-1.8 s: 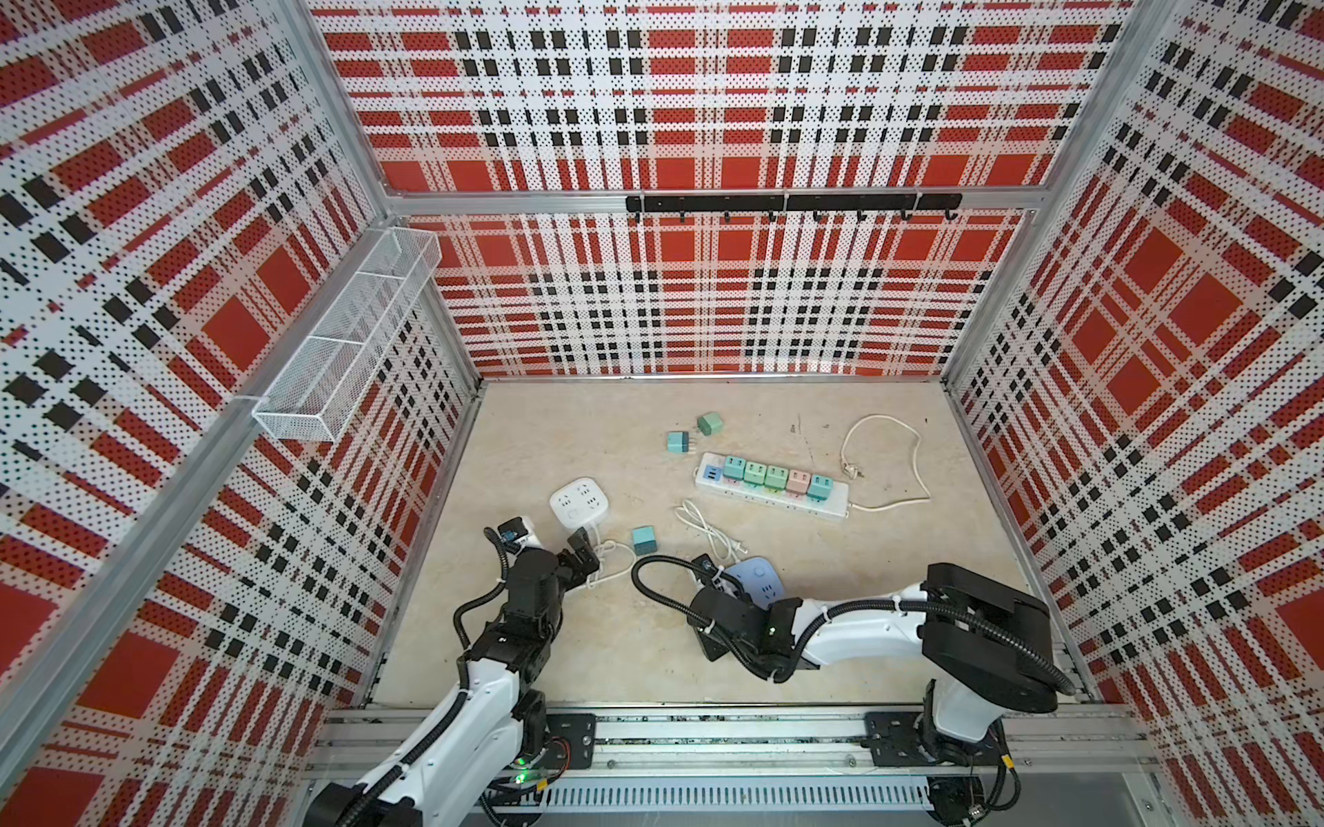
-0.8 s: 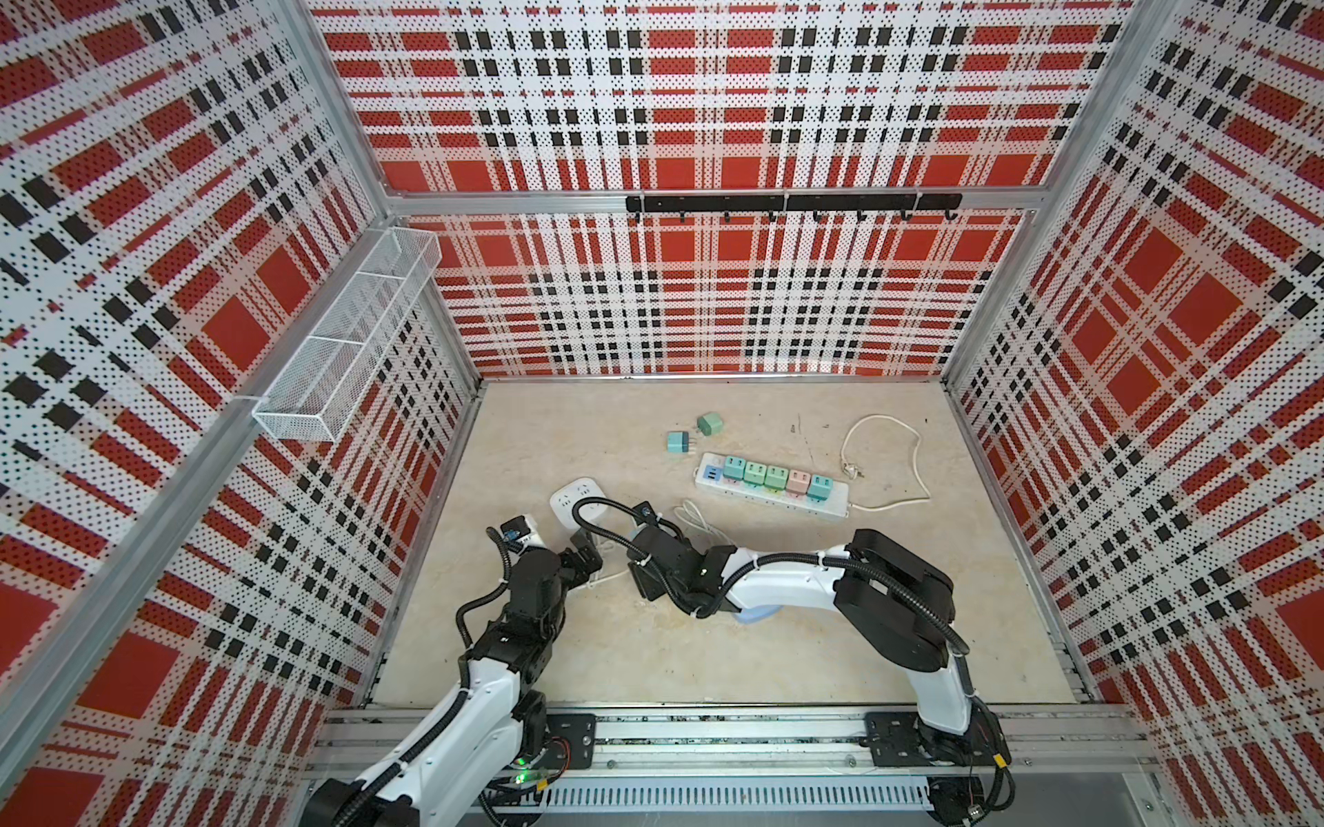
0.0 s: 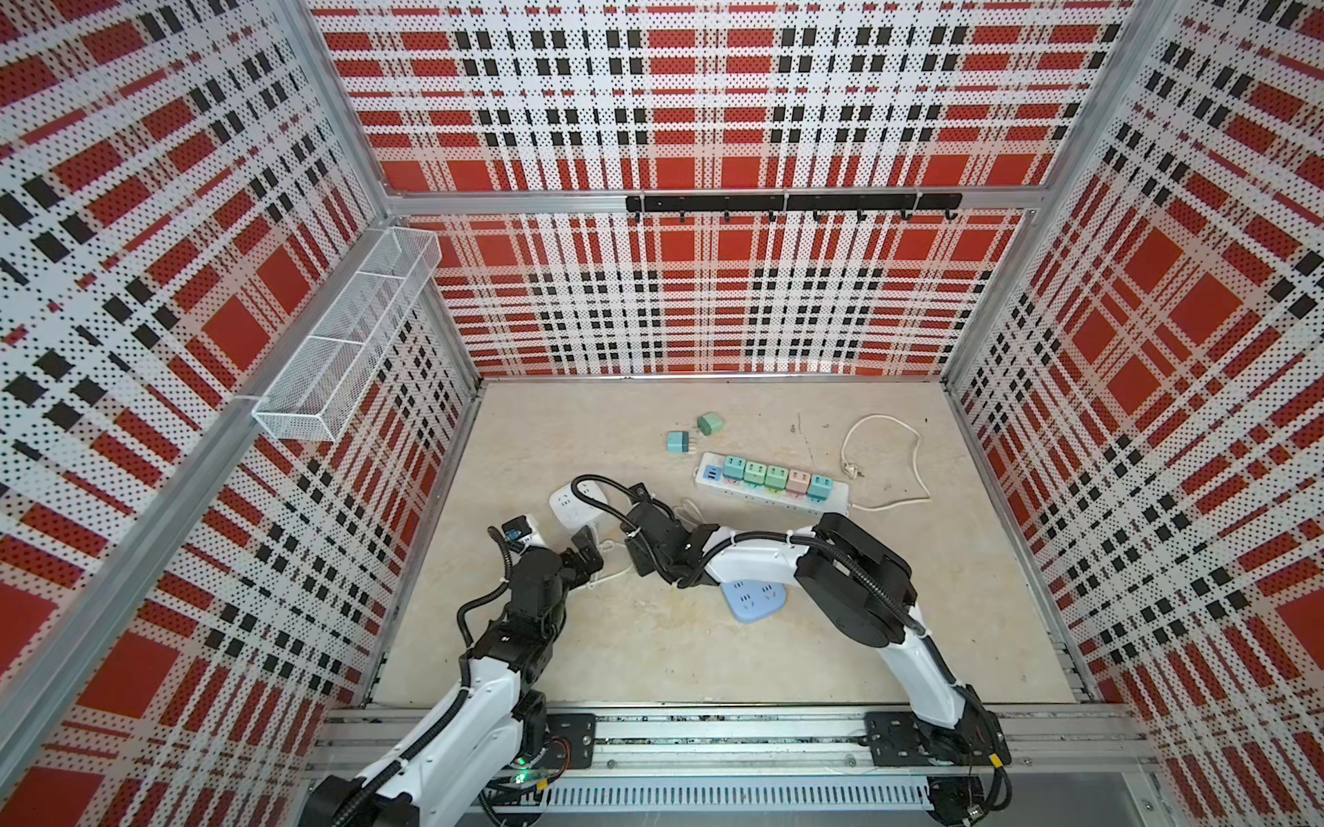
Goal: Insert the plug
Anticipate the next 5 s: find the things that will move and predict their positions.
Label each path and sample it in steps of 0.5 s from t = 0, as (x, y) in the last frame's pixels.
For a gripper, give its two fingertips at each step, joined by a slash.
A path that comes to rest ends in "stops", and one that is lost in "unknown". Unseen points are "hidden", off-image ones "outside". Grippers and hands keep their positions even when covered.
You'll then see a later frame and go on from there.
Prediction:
teal plug cube: hidden hidden hidden (728, 540) (725, 544) (721, 548) (718, 552) (716, 554) (710, 551) (694, 542) (696, 543)
left gripper: (585, 529)/(602, 560) (590, 531)/(606, 562) (653, 552)/(653, 587) (716, 573)/(699, 612) (716, 570)/(701, 608) (716, 567)/(702, 603) (716, 563)/(704, 598) (716, 554)/(710, 587) (715, 544)/(710, 568) (702, 533)/(703, 550) (695, 534)/(704, 552)
right gripper: (627, 544)/(641, 575) (629, 546)/(643, 577) (675, 546)/(690, 554) (722, 546)/(737, 531) (718, 551)/(732, 535) (715, 556)/(728, 539) (711, 561)/(724, 542) (710, 562)/(722, 546) (703, 574)/(729, 533) (733, 570)/(751, 513) (803, 543)/(796, 495)

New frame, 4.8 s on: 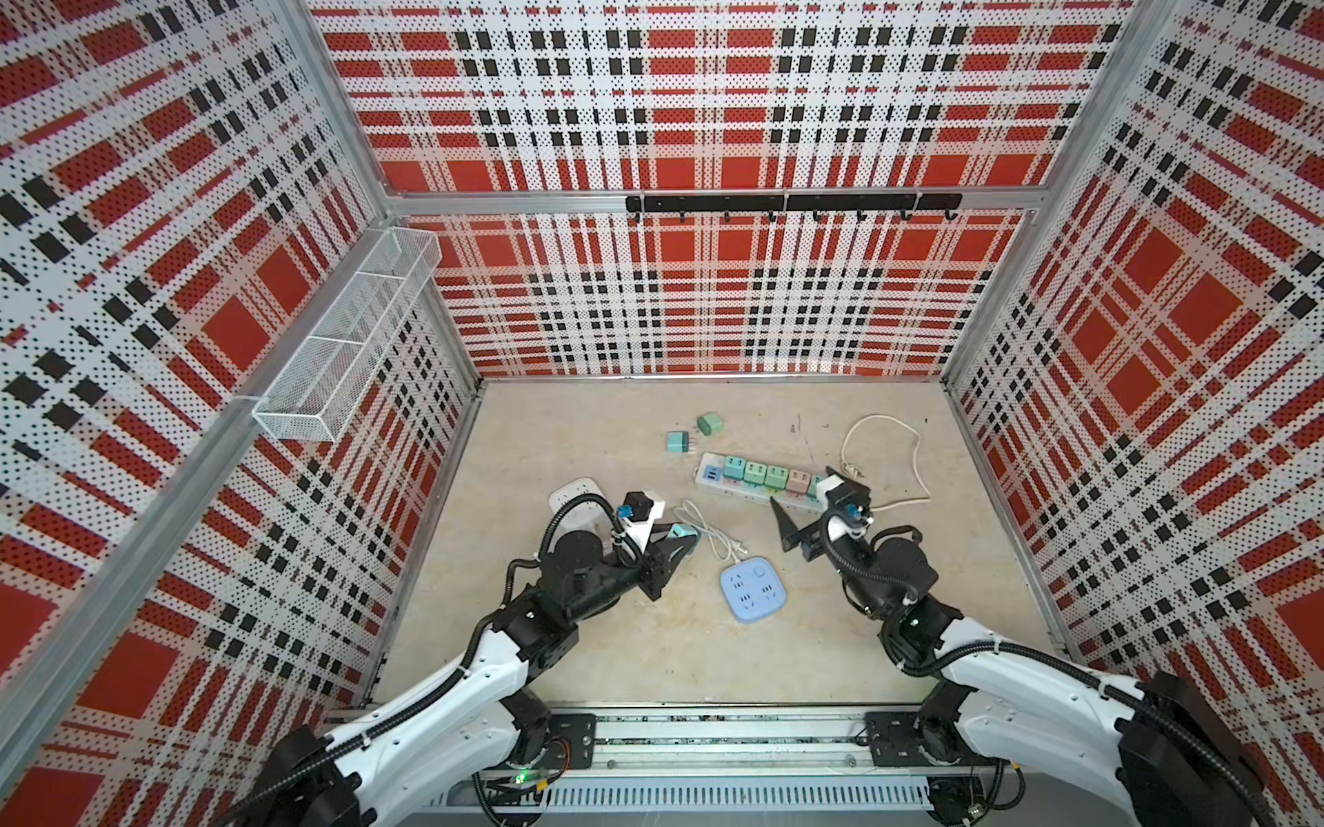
teal plug cube: (681, 533) (718, 556) hidden hidden hidden hidden hidden hidden hidden hidden hidden
left gripper: (681, 525)/(691, 542) (716, 548)/(724, 566) (740, 563)/(745, 582) (765, 578)/(765, 598) (770, 581)/(770, 602) (772, 581)/(774, 602) (772, 581)/(776, 600) (773, 579)/(779, 598) (775, 577)/(781, 596) (777, 577)/(783, 595) (763, 570)/(769, 592)
right gripper: (784, 550)/(772, 498) (832, 533)/(834, 490) stops

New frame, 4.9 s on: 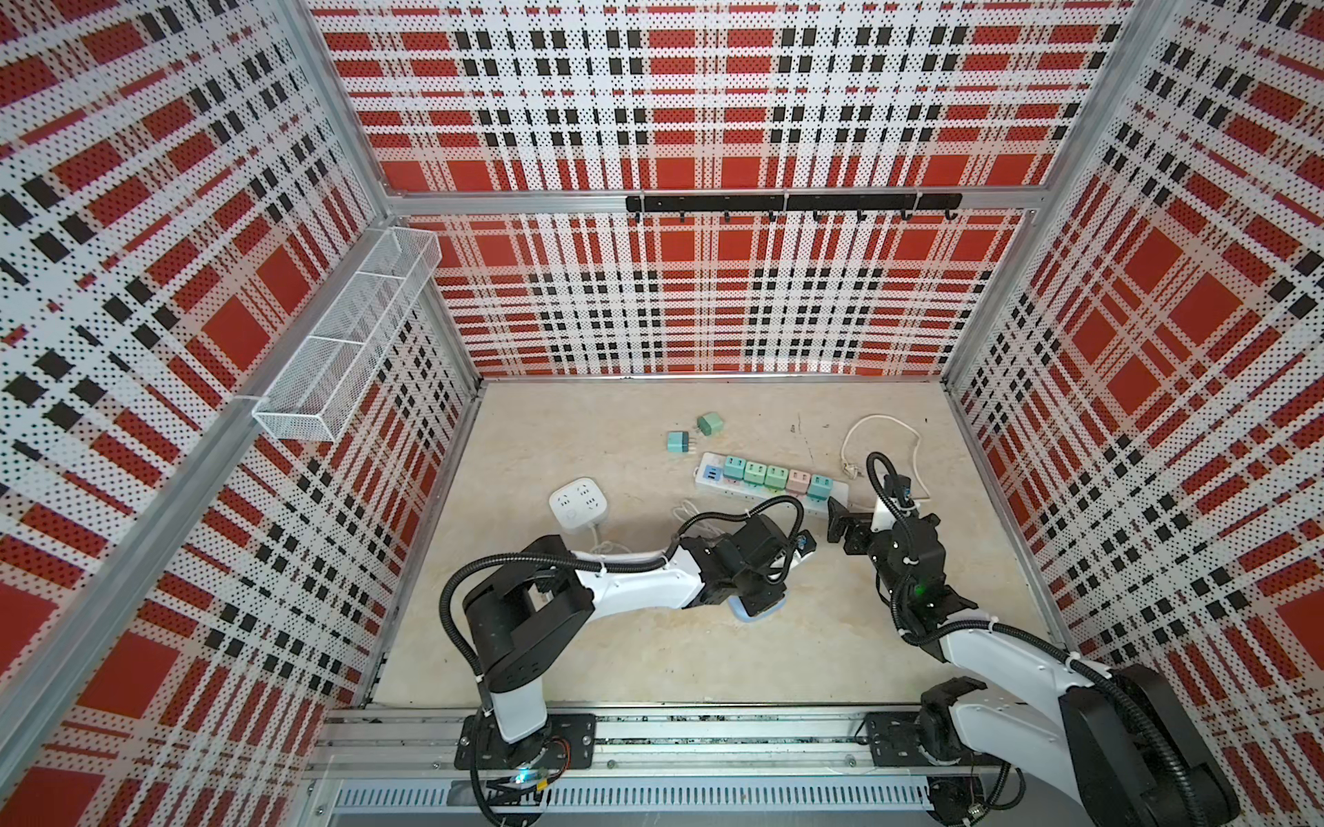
left gripper: (774, 577)/(780, 595) (721, 543)/(727, 576) (669, 510)/(675, 558) (630, 496)/(639, 539) (621, 496)/(633, 534) (622, 496)/(635, 535) (623, 495)/(635, 535) (633, 488)/(642, 527) (670, 449)/(674, 484) (713, 404)/(712, 432) (725, 410)/(722, 437)
right gripper: (827, 542)/(832, 498) (837, 524)/(845, 484) (846, 506)/(859, 471) (828, 497)/(827, 460) (757, 477)/(744, 440) (695, 453)/(688, 416) (666, 452)/(658, 420) (669, 456)/(659, 425) (698, 450)/(690, 419) (734, 442)/(727, 411) (742, 447)/(736, 416)

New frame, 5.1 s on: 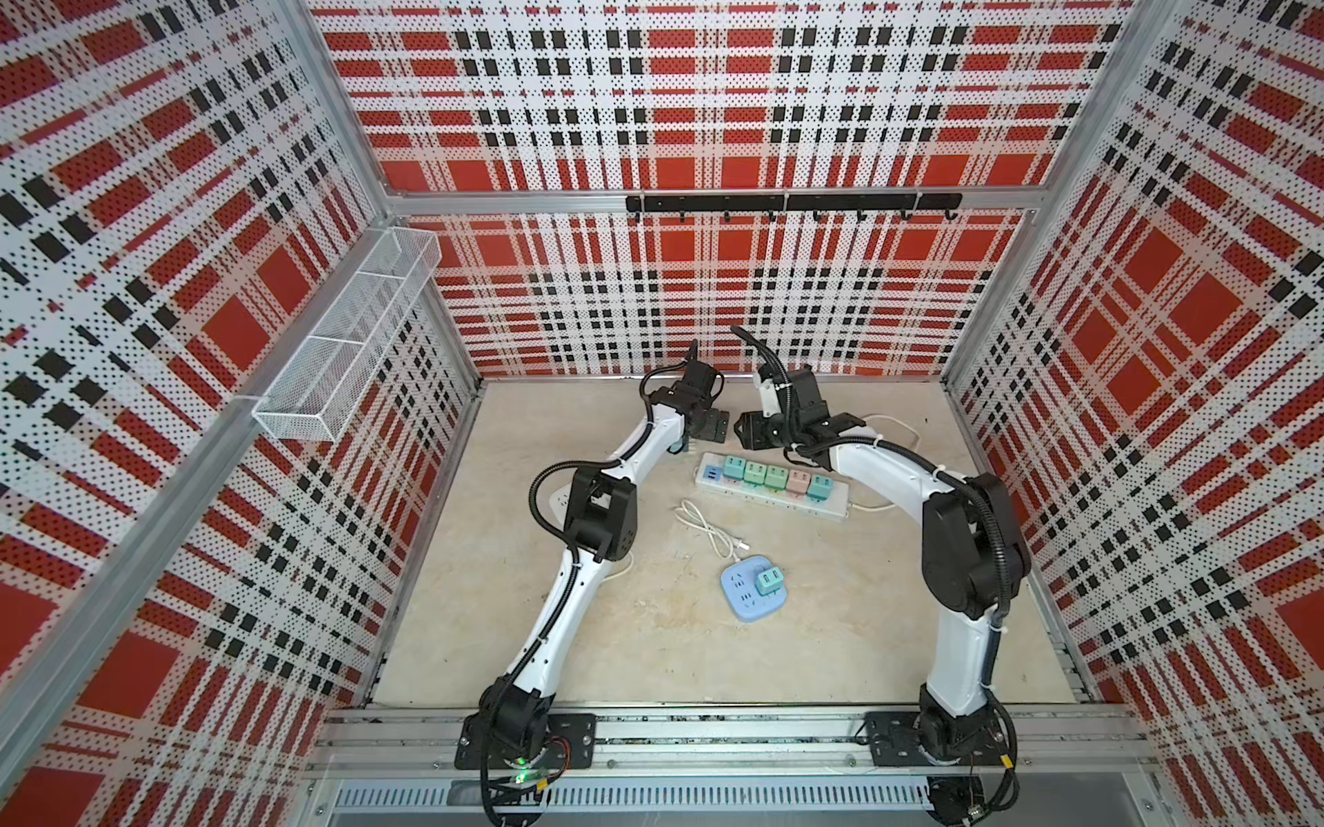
green plug cube: hidden hidden hidden (695, 413) (695, 413) (705, 428) (719, 440) hidden hidden hidden (672, 455)
teal plug cube: (676, 440) (676, 440) (676, 440) (676, 440) (676, 440) (676, 440) (678, 456) (680, 462) hidden hidden (645, 467)
left gripper: (726, 413)/(722, 440) (703, 409)/(701, 436) (713, 396)/(711, 422) (712, 360)/(705, 385) (714, 382)/(693, 405) (722, 407)/(697, 430) (725, 419)/(704, 442) (718, 423)/(710, 449) (686, 431)/(682, 461) (648, 439)/(646, 474) (625, 444)/(625, 483)
right gripper: (743, 449)/(737, 418) (743, 457)/(737, 428) (744, 415)/(737, 386) (741, 411)/(732, 385) (741, 430)/(734, 403) (749, 432)/(745, 407) (735, 432)/(731, 411) (727, 445)/(722, 421) (697, 455)/(693, 431) (672, 466)/(668, 442) (667, 464)/(660, 441)

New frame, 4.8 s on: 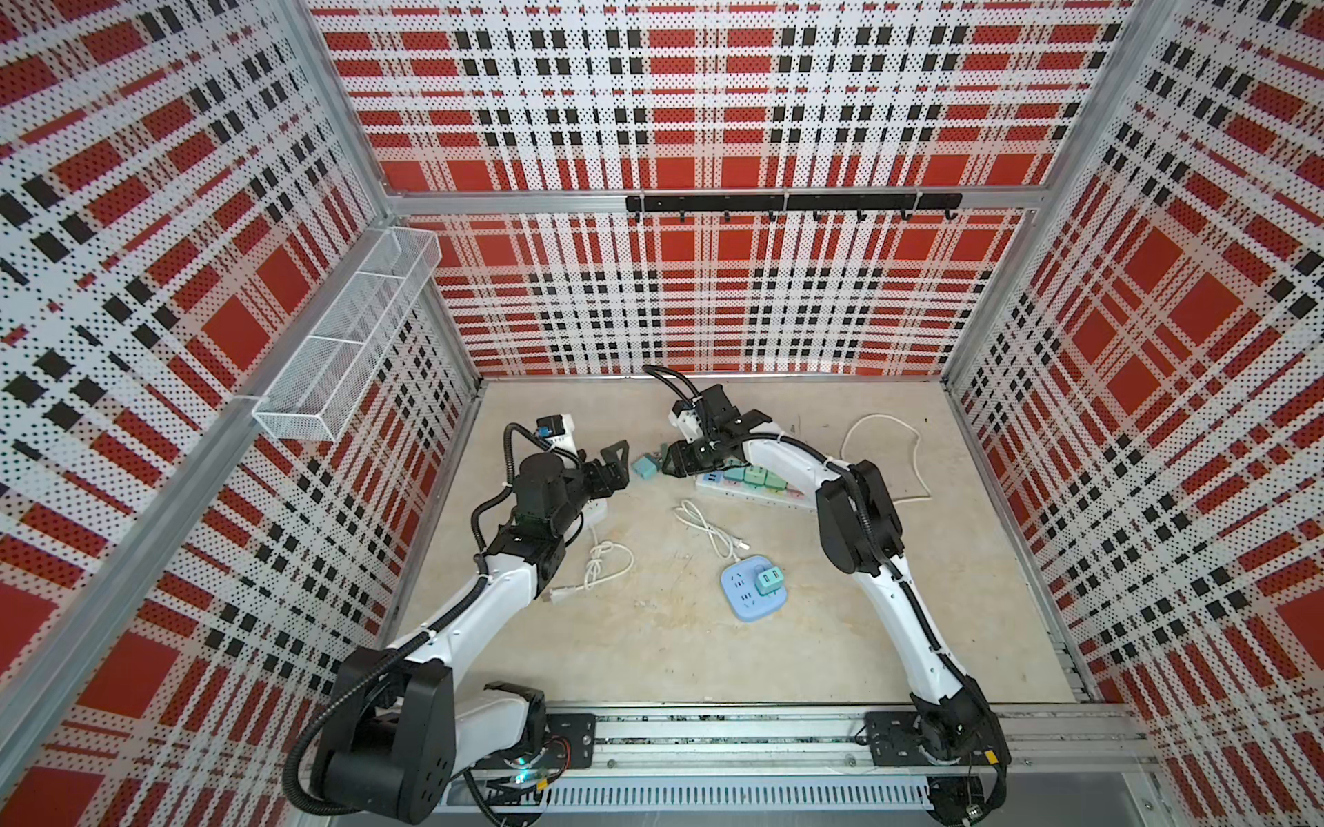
teal plug cube: (770, 581) (770, 581) (770, 581) (777, 586) (783, 591) (799, 597) stops
blue square power socket: (753, 587) (753, 587) (753, 587) (760, 594) (767, 601) (782, 609) stops
green plug cube: (672, 455) (672, 455) (670, 469) (659, 510) (648, 550) hidden (645, 566) stops
left gripper: (625, 442)/(625, 482) (625, 447)/(625, 486) (643, 440)/(641, 476) (625, 458)/(628, 494) (607, 475)/(614, 513) (602, 483)/(608, 525) (609, 486)/(609, 531) (616, 493)/(614, 537) (619, 498)/(617, 540) (617, 495)/(616, 541) (651, 518)/(642, 566)
right gripper: (668, 476)/(662, 451) (664, 447)/(656, 426) (666, 465)/(660, 442) (656, 512)/(644, 488) (645, 558)/(629, 534) (649, 595)/(629, 571) (665, 621)/(644, 595) (677, 608)/(656, 581) (680, 575)/(660, 548) (669, 566)/(649, 539) (663, 565)/(644, 536)

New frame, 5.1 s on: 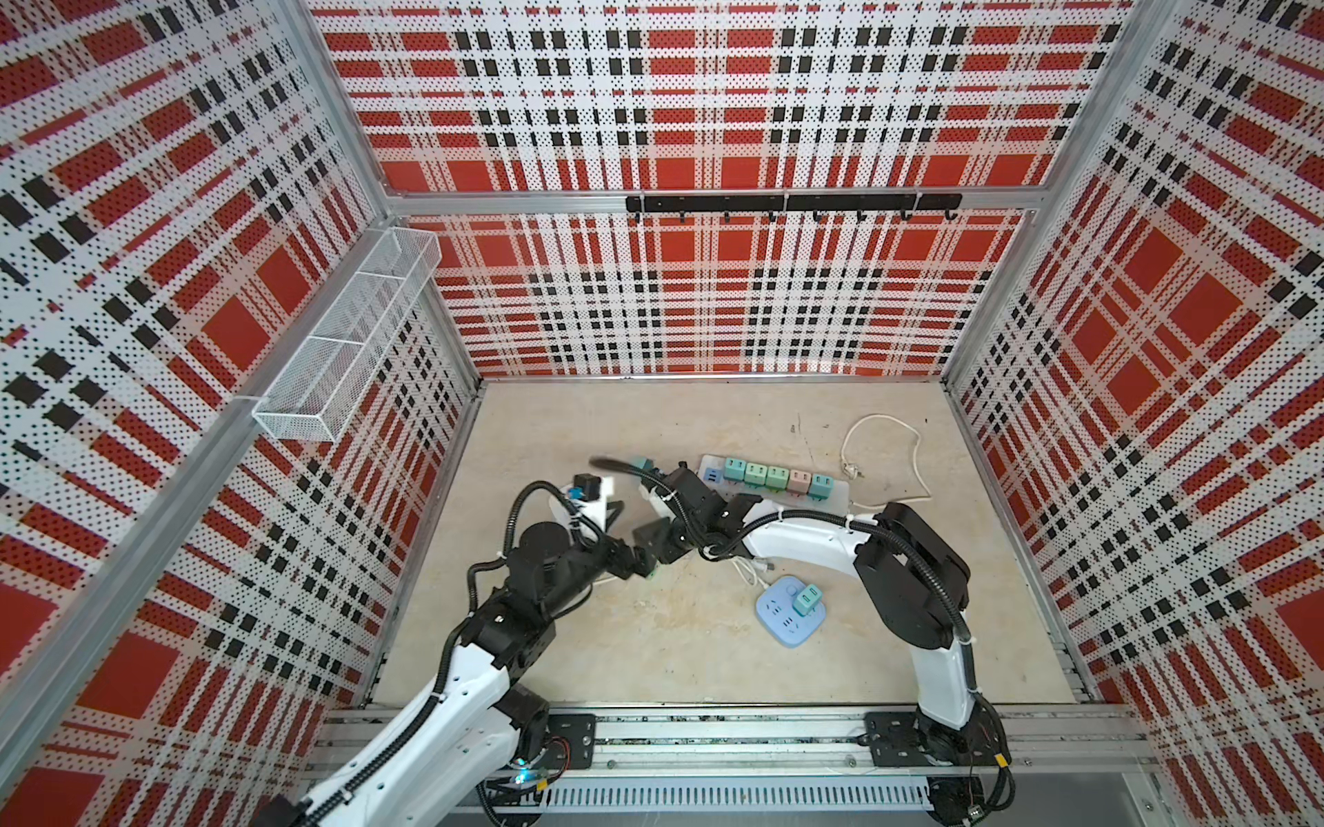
green plug cube: (645, 562) (645, 562) (645, 562) (645, 562) (645, 562) hidden hidden hidden hidden hidden (716, 531)
left gripper: (658, 523)/(648, 571) (635, 496)/(625, 558) (565, 492)/(573, 542) (567, 492)/(576, 542) (565, 493)/(575, 542) (554, 496)/(569, 543) (545, 498)/(564, 544) (562, 493)/(573, 540) (668, 514)/(650, 561) (701, 520)/(681, 565) (710, 522)/(697, 563)
right gripper: (662, 564)/(643, 535) (664, 542)/(643, 513) (648, 552)/(635, 525) (653, 582)/(636, 554) (653, 598)/(635, 569) (645, 596)/(628, 565) (640, 593)/(624, 562) (686, 585)/(663, 552) (722, 557)/(722, 535) (721, 547)/(730, 528) (713, 543)/(724, 525)

